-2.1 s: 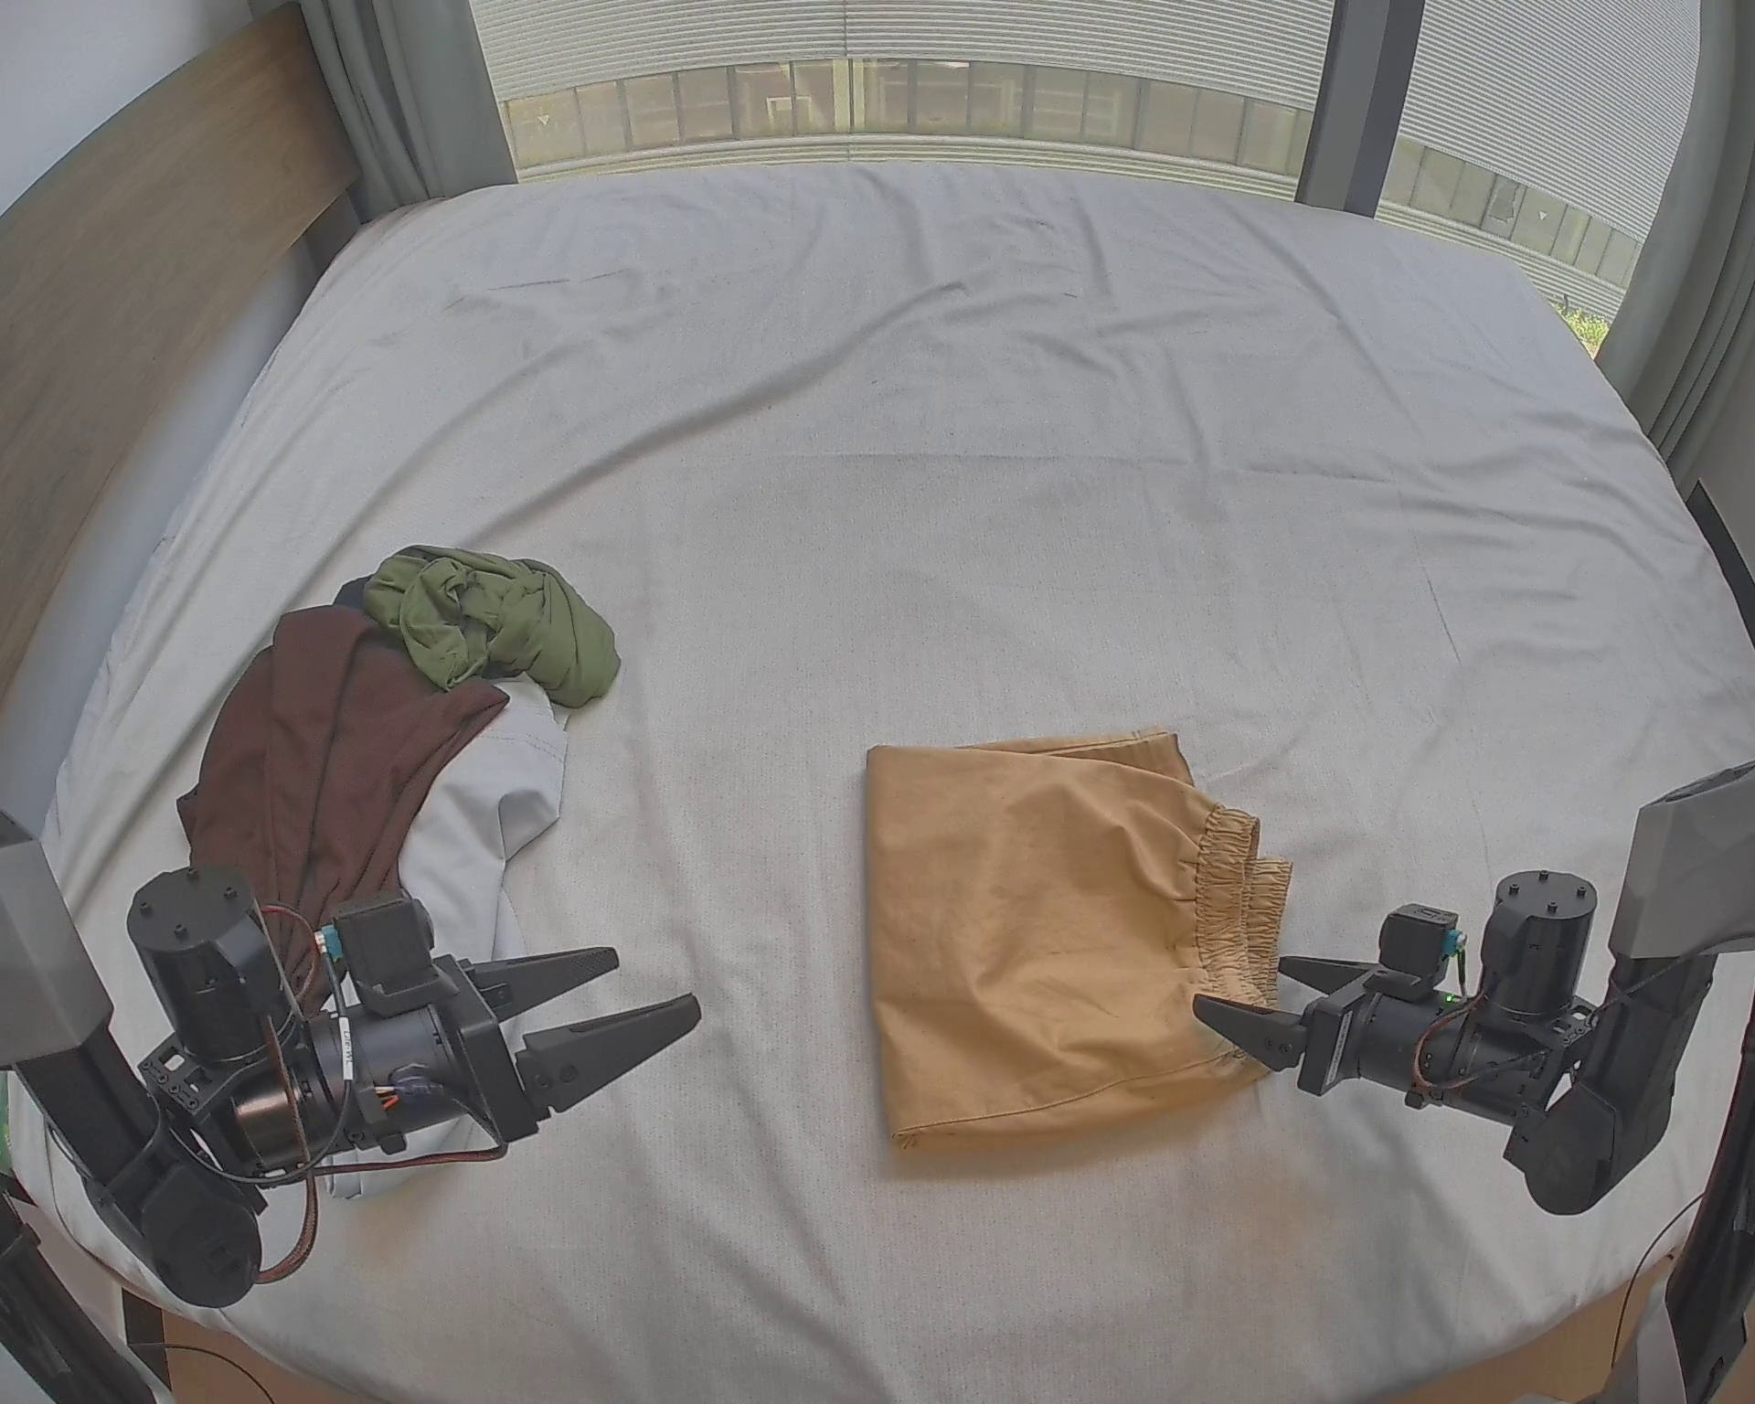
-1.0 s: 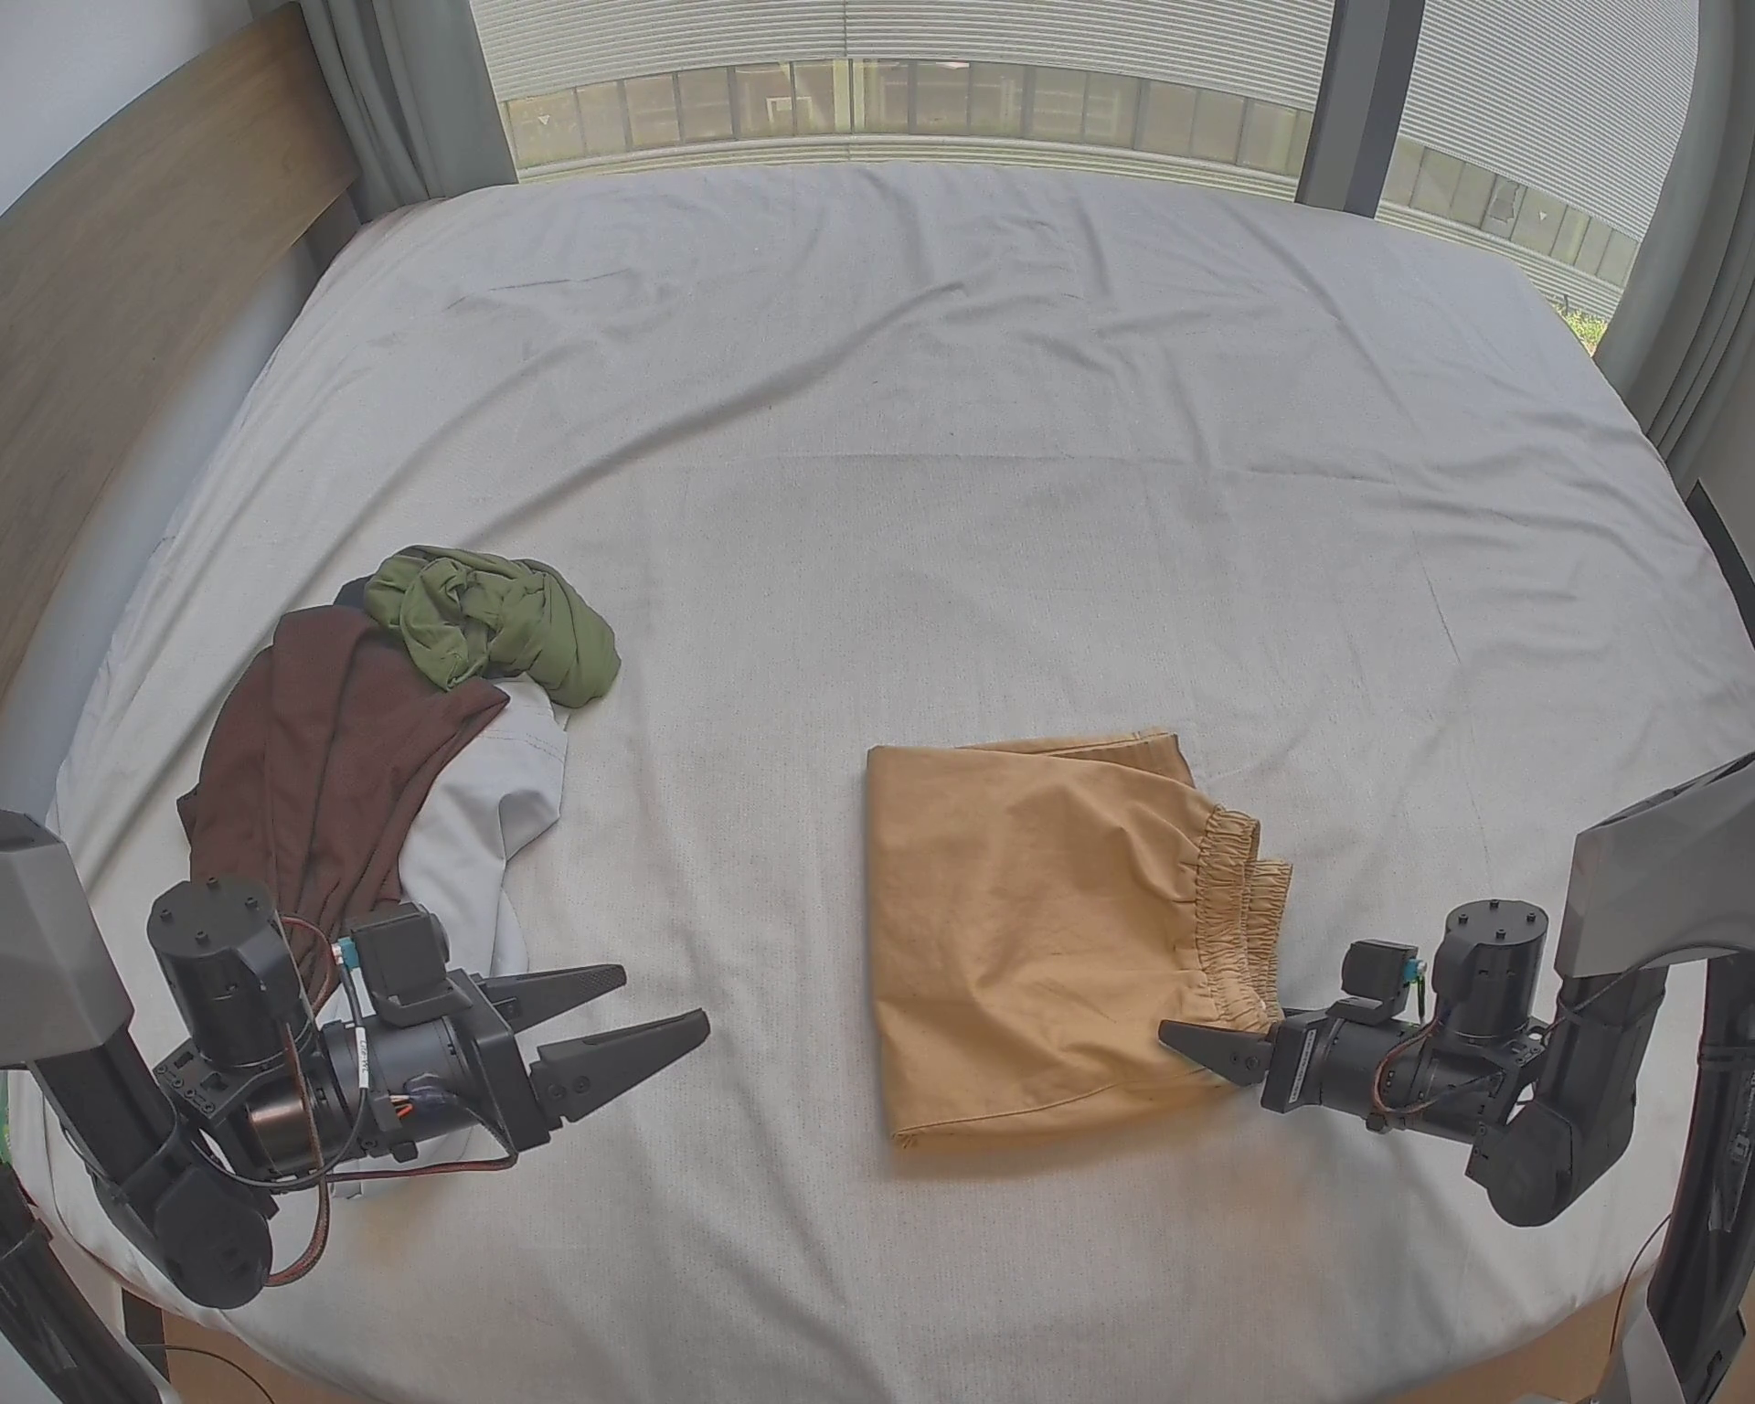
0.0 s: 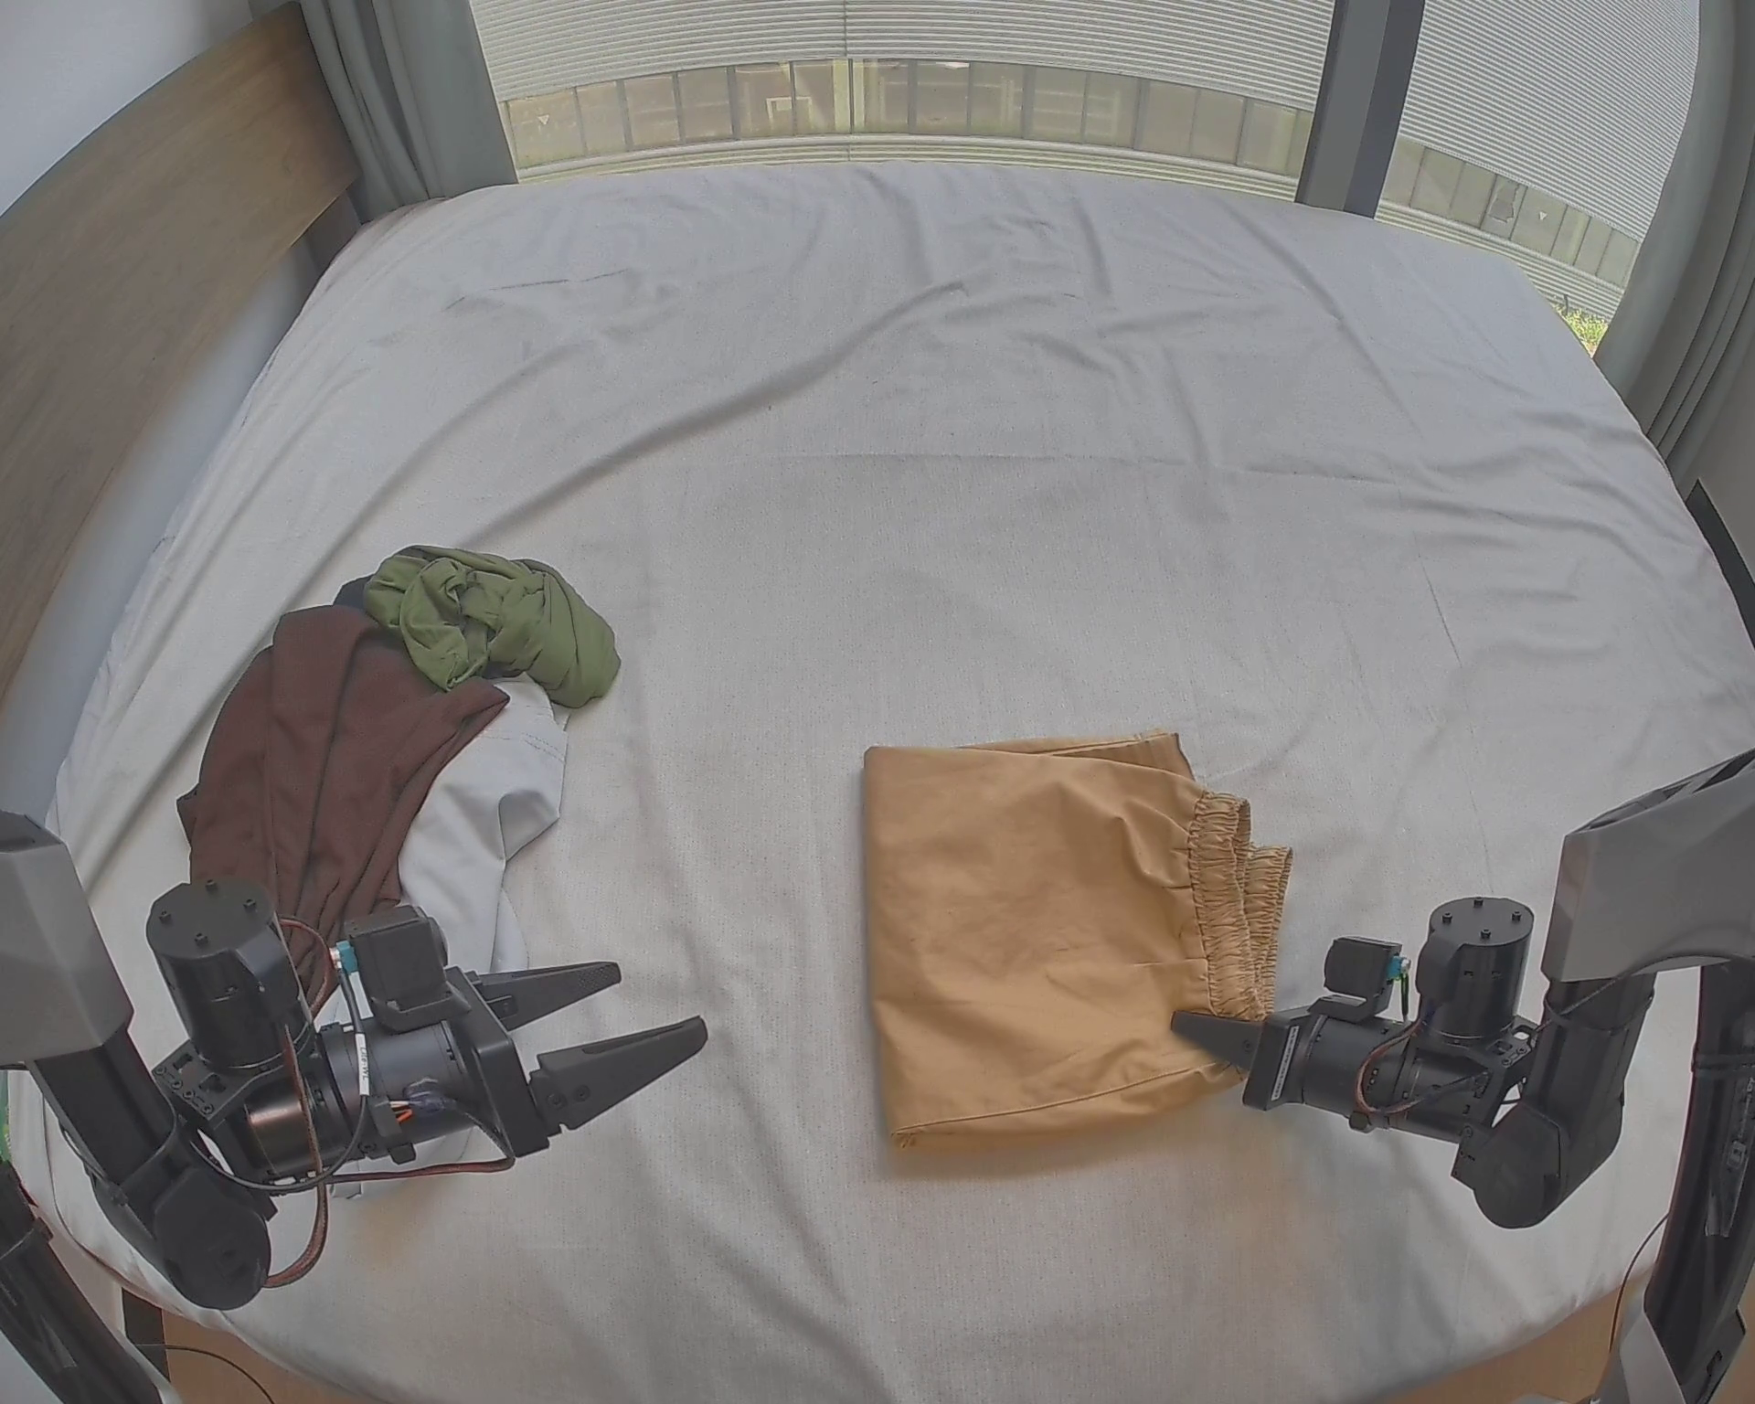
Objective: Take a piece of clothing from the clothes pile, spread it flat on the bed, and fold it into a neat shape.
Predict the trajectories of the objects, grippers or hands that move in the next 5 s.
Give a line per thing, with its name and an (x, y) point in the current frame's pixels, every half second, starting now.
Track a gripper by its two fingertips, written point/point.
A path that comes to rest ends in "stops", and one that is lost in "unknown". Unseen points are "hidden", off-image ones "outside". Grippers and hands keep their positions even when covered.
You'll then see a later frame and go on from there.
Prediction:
folded tan shorts: (1056, 930) (1045, 926) (1024, 898) (994, 831) (977, 731) (966, 614) (956, 502) (938, 472) (936, 459) (945, 490) (954, 537)
robot's left gripper: (615, 969)/(697, 1030) (596, 958)/(682, 1033) (581, 956)/(671, 1046) (580, 956)/(669, 1047) (580, 961)/(669, 1052) (581, 968)/(670, 1059) stops
robot's right gripper: (1179, 1014)/(1196, 1011) (1158, 999)/(1175, 995) (1108, 903)/(1126, 897) (1063, 763)/(1080, 758) (1047, 649)/(1063, 649) (1040, 499)/(1057, 505) (1028, 378)/(1044, 389) (997, 359)/(1014, 370) (987, 359)/(1003, 369) (987, 411)/(1005, 422) (997, 454)/(1014, 465)

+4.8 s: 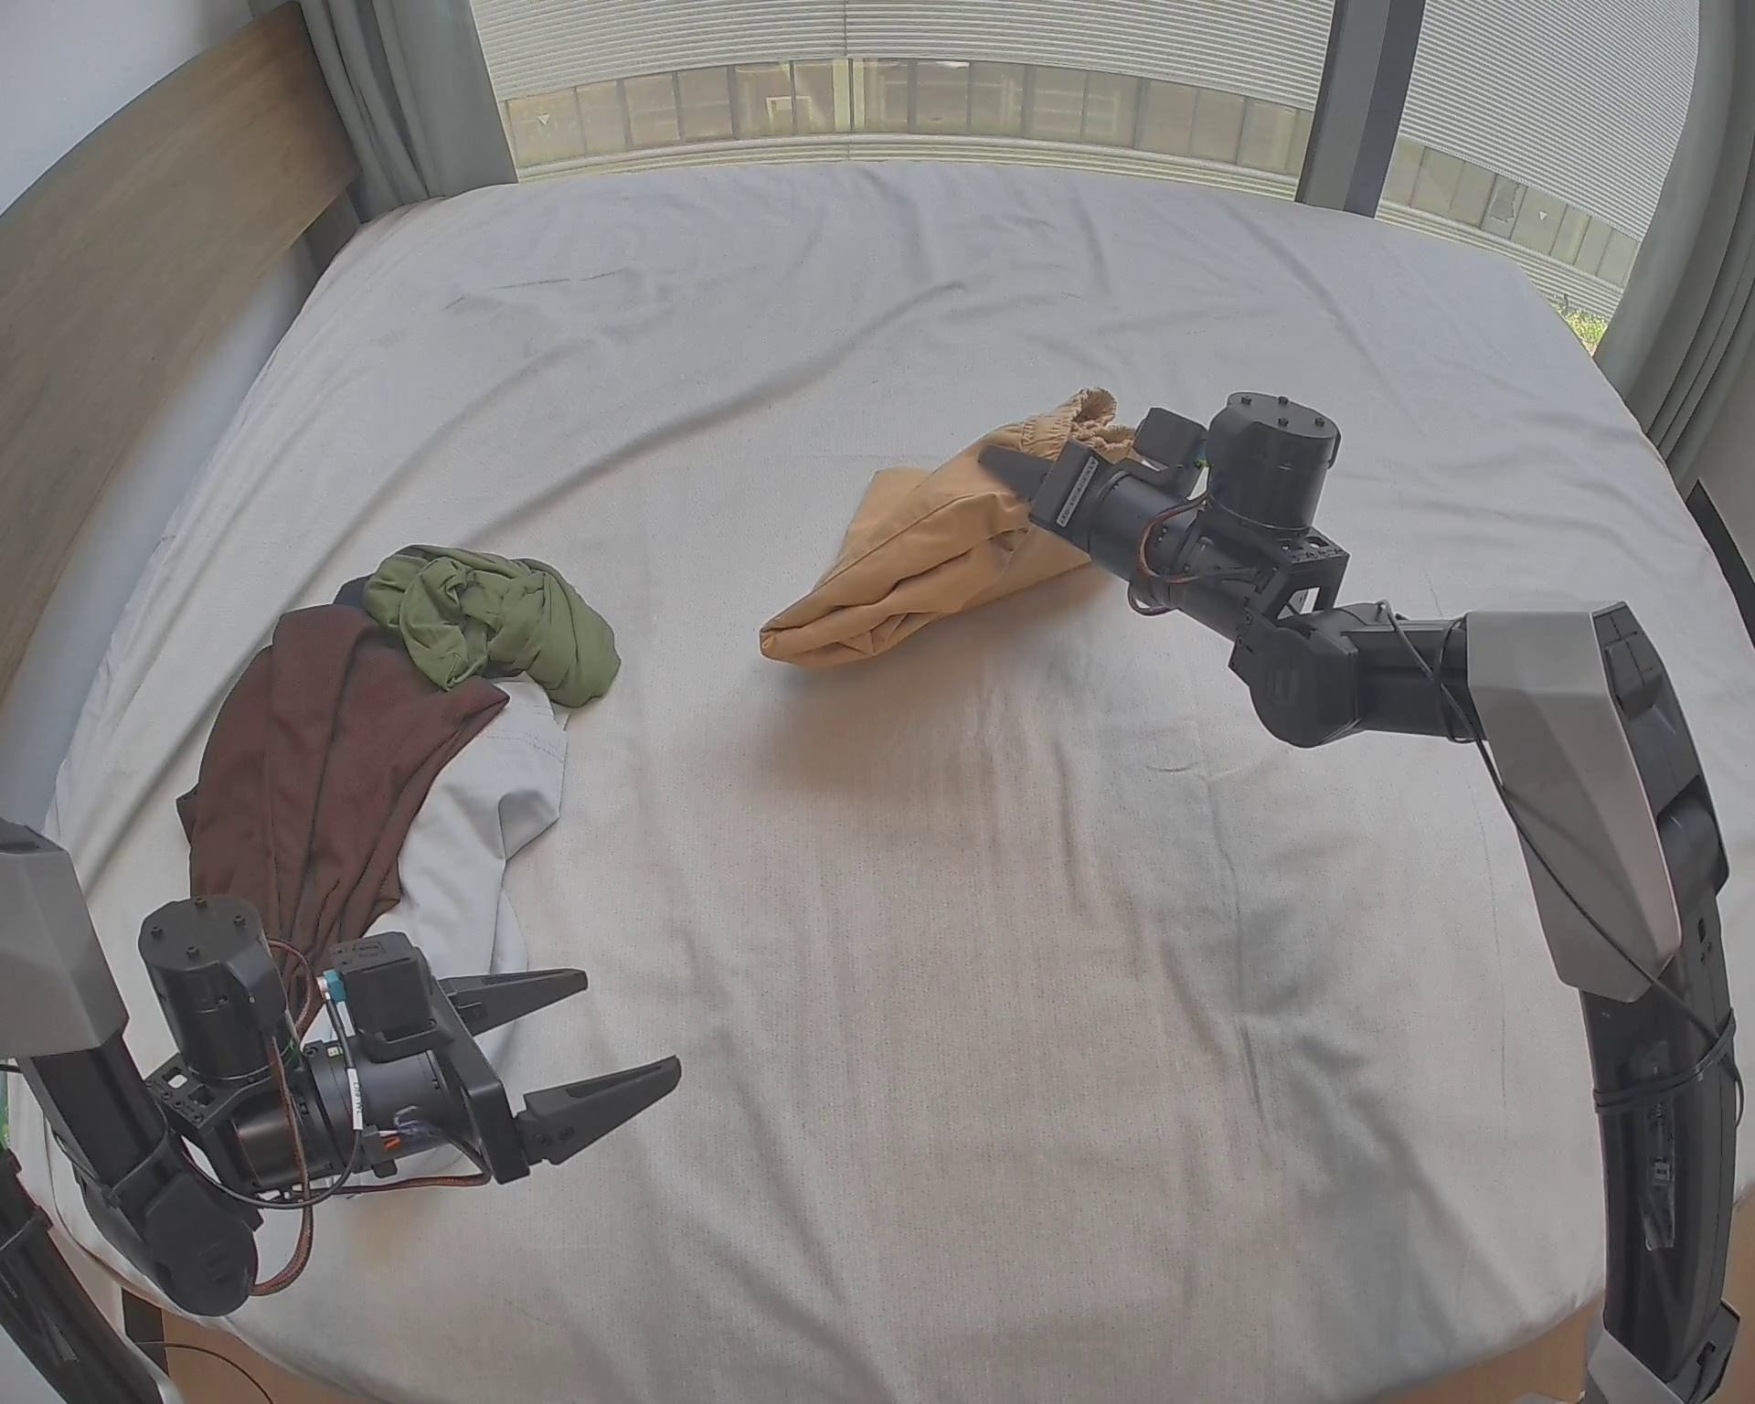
folded tan shorts: (952, 535) (958, 539) (951, 593) (953, 613) (968, 625) stops
robot's left gripper: (583, 977)/(672, 1067) (583, 982)/(672, 1071) (583, 982)/(671, 1072) (583, 983)/(671, 1072) (581, 980)/(670, 1069) (583, 979)/(672, 1068) (580, 979)/(669, 1068) (577, 977)/(666, 1066) (569, 936)/(655, 1018) (449, 831)/(527, 930) (295, 1059)/(369, 1168)
robot's right gripper: (989, 446)/(1007, 457) (1015, 458)/(1032, 468) (1020, 561)/(1038, 570) (1036, 636)/(1054, 643) (1041, 655)/(1122, 683) (1145, 487)/(1221, 529) (1042, 555)/(1124, 586) (1041, 625)/(1125, 649) (1130, 505)/(1220, 538) (1392, 723)/(1476, 696) (1644, 920)/(1708, 852)

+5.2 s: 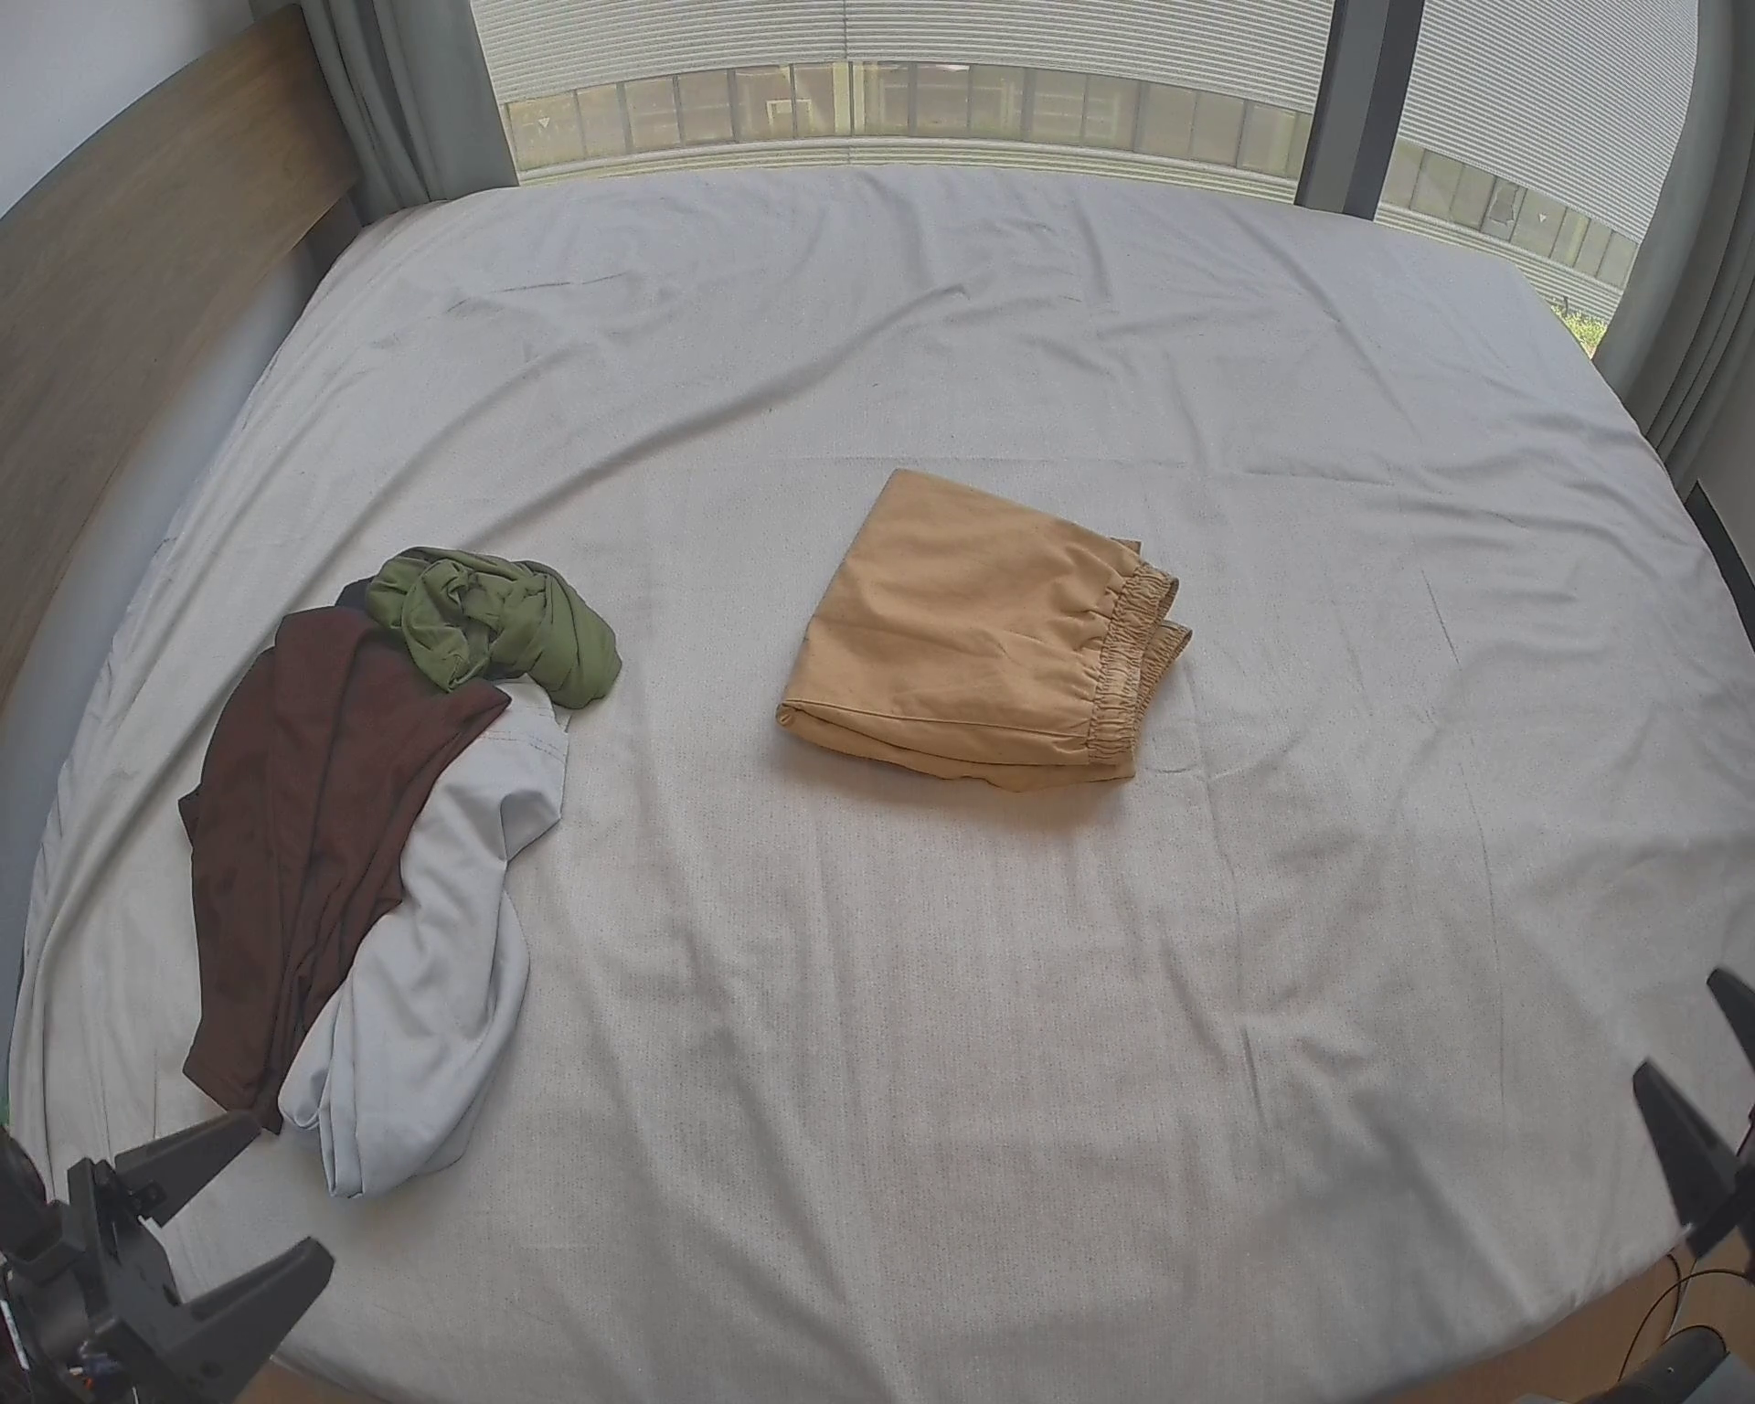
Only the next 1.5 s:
robot's left gripper: (250, 1117)/(317, 1246) (181, 1205)/(280, 1336) (110, 1175)/(241, 1283) (78, 1174)/(203, 1246)
robot's right gripper: (1653, 1050)/(1721, 964) (1676, 1140)/outside (1675, 1151)/outside (1658, 1168)/(1750, 1105)

